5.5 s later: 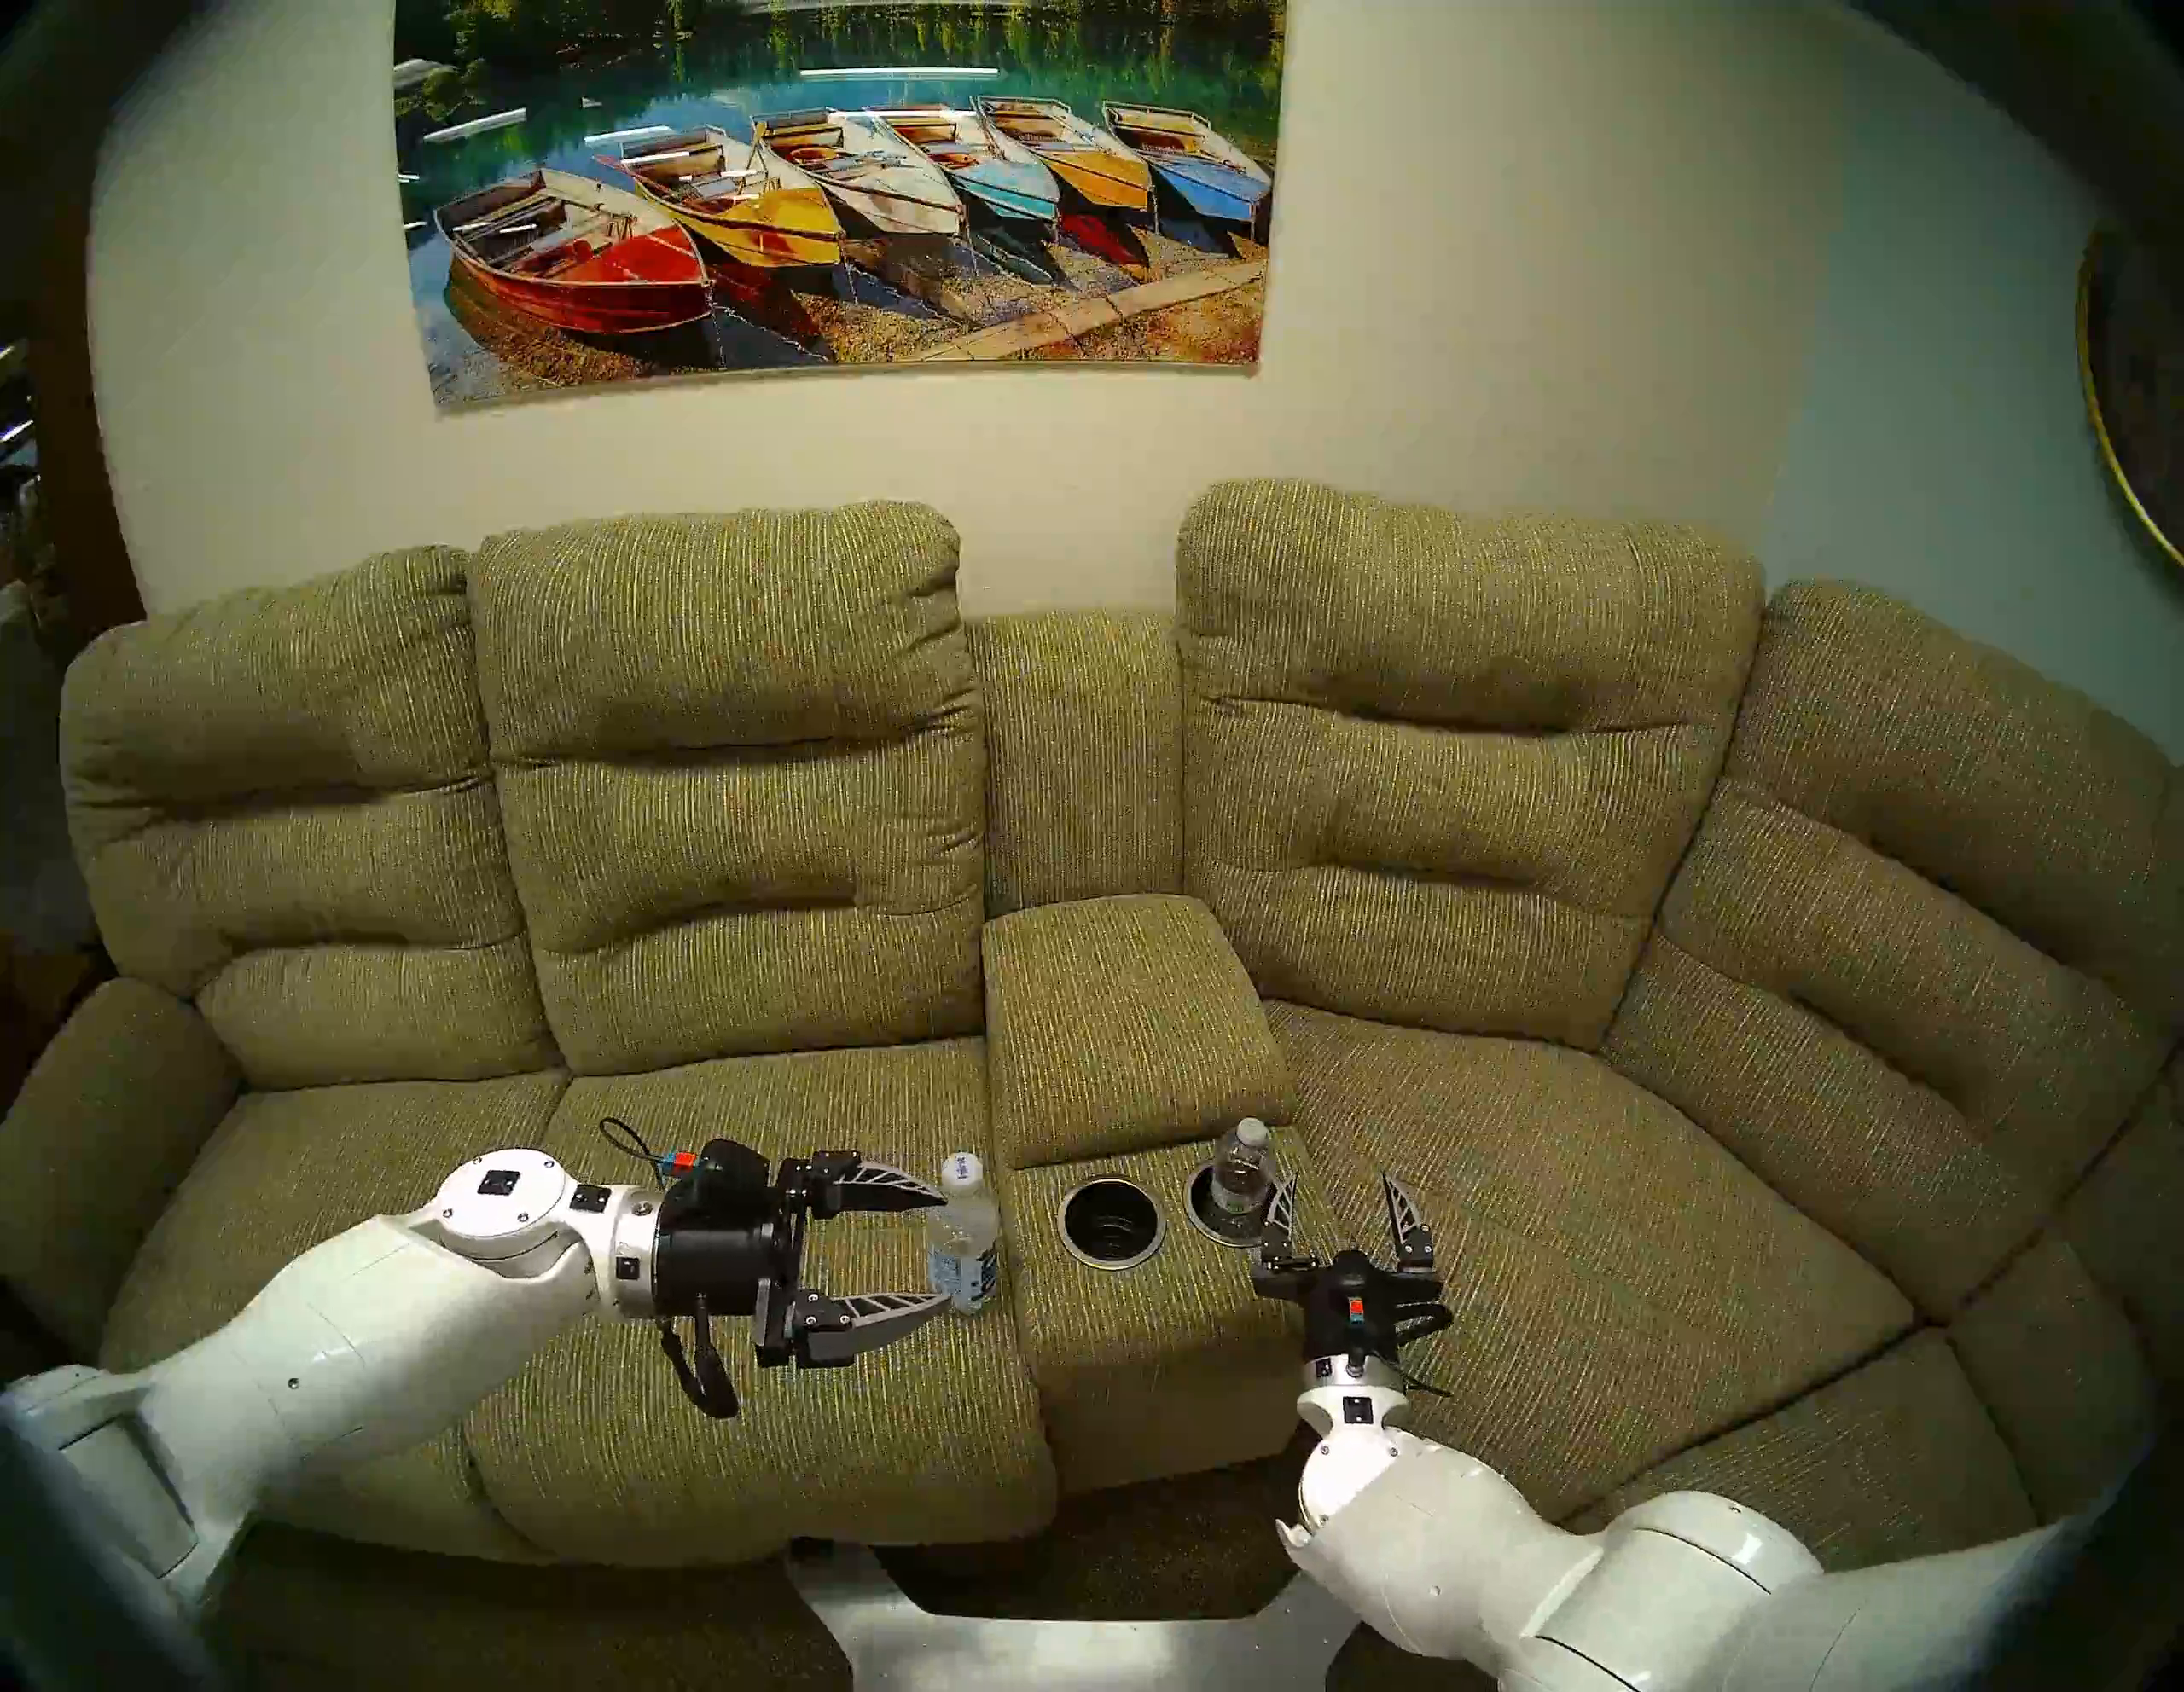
robot's left gripper: (945, 1203)/(951, 1298) (933, 1147)/(960, 1220) (949, 1155)/(989, 1213) (968, 1154)/(1015, 1204) (981, 1129)/(1032, 1175) (1002, 1131)/(1039, 1166) (1021, 1154)/(1038, 1177) (1009, 1165)/(1024, 1190) (999, 1136)/(1036, 1189) (1002, 1114)/(1043, 1168) (1006, 1107)/(1040, 1167)
robot's right gripper: (1380, 1174)/(1293, 1173) (1393, 1189)/(1304, 1191) (1405, 1192)/(1312, 1197) (1418, 1197)/(1323, 1203) (1429, 1199)/(1331, 1204) (1446, 1187)/(1343, 1193) (1462, 1184)/(1353, 1194) (1497, 1189)/(1384, 1200) (1538, 1198)/(1425, 1206) (1547, 1206)/(1436, 1214) (1521, 1197)/(1412, 1208)

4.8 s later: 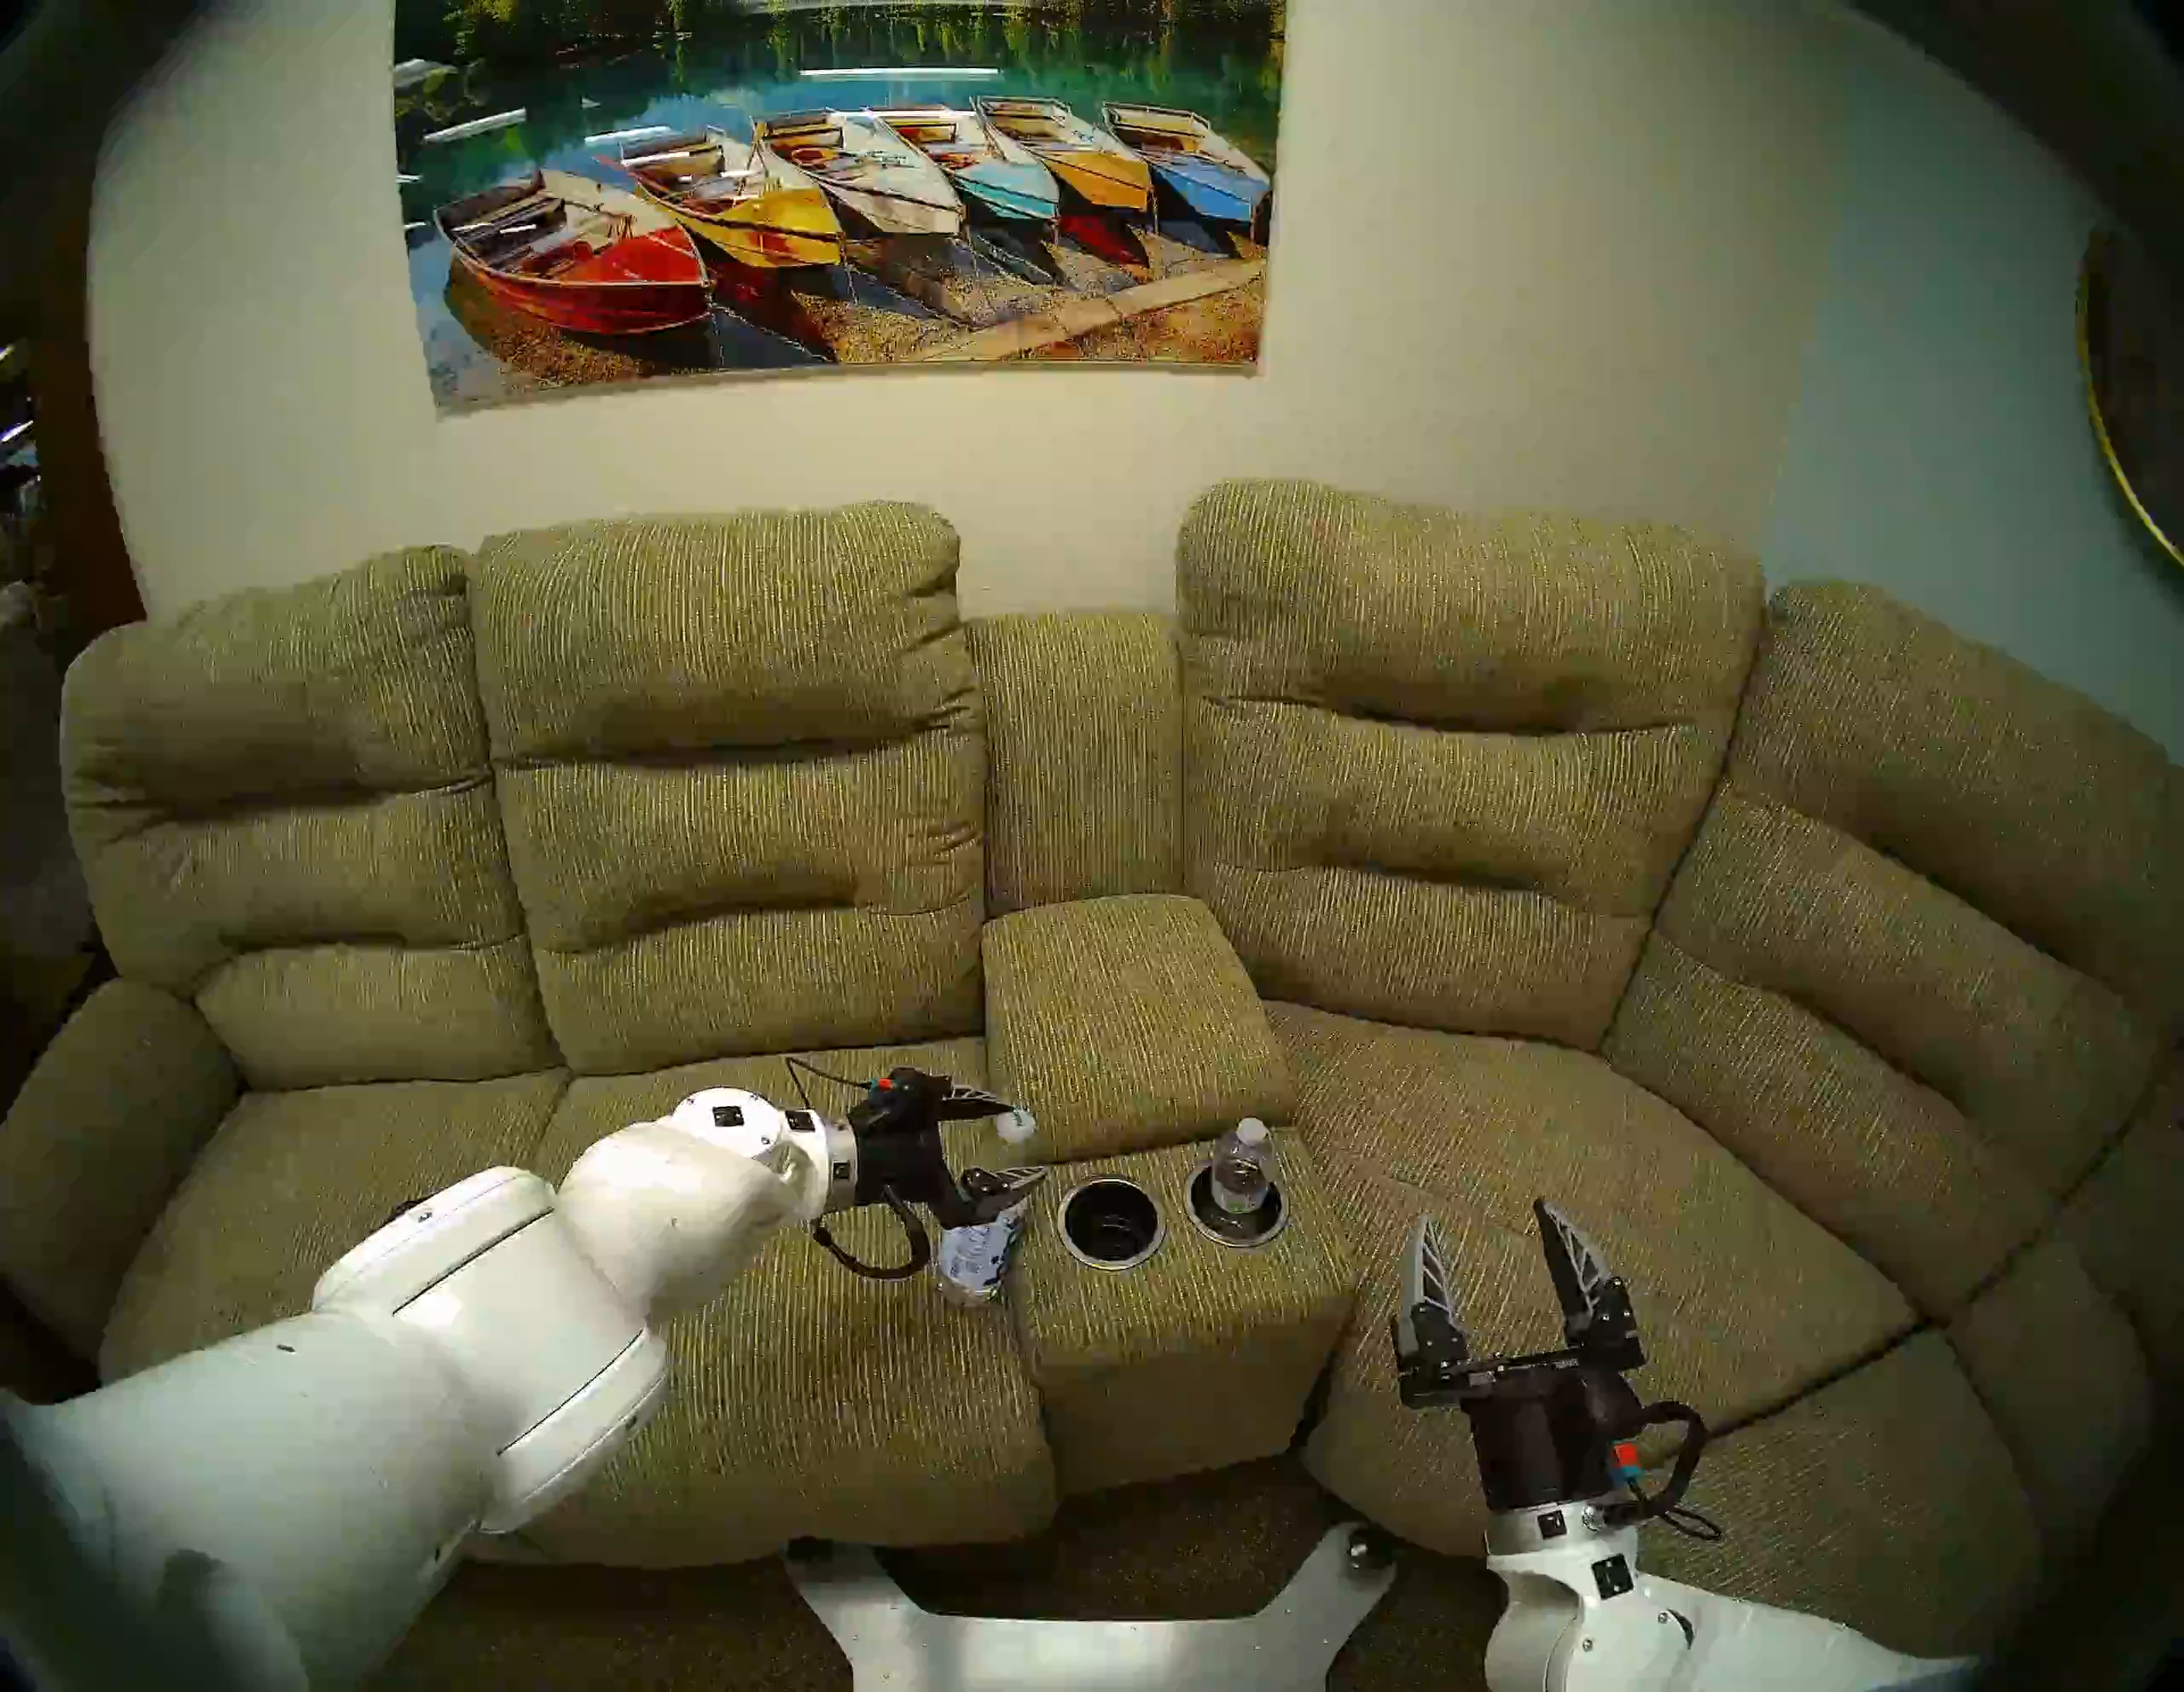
bottle with blue label: (986, 1211) (962, 1235) (963, 1234) (973, 1225) (1007, 1193) (1033, 1186) (1051, 1176) (1072, 1167) (1095, 1167) (1123, 1190) (1113, 1201)
robot's left gripper: (1012, 1111)/(1048, 1169) (994, 1107)/(1028, 1166) (991, 1119)/(1032, 1172) (1008, 1169)/(1034, 1203) (1052, 1128)/(1062, 1155) (1091, 1130)/(1095, 1160) (1096, 1123)/(1105, 1151) (1124, 1090)/(1136, 1116) (1149, 1105)/(1164, 1130) (1174, 1128)/(1190, 1154) (1155, 1144)/(1192, 1215)
robot's right gripper: (1531, 1201)/(1421, 1210) (1513, 1192)/(1405, 1202) (1531, 1191)/(1423, 1200) (1549, 1201)/(1440, 1209) (1545, 1200)/(1436, 1208) (1488, 1204)/(1377, 1216) (1488, 1189)/(1375, 1195) stops

